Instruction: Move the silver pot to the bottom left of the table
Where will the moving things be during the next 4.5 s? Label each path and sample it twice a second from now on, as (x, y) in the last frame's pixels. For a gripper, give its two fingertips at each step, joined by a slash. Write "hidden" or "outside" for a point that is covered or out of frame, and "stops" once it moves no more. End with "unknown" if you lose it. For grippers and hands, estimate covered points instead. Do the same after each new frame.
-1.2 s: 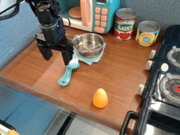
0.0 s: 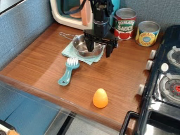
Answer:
silver pot: (88, 45) (87, 47) (87, 48) (89, 48) (69, 47) (42, 51) (31, 58) (34, 66) (35, 68) (35, 70)
black robot gripper: (90, 51)/(107, 57) (97, 53)/(103, 57) (99, 53)/(102, 55) (100, 54)/(103, 55) (82, 54)/(85, 56) (56, 59)/(58, 60) (43, 66)/(46, 68) (43, 76)/(47, 78) (37, 72)/(47, 76) (31, 69)/(46, 74)

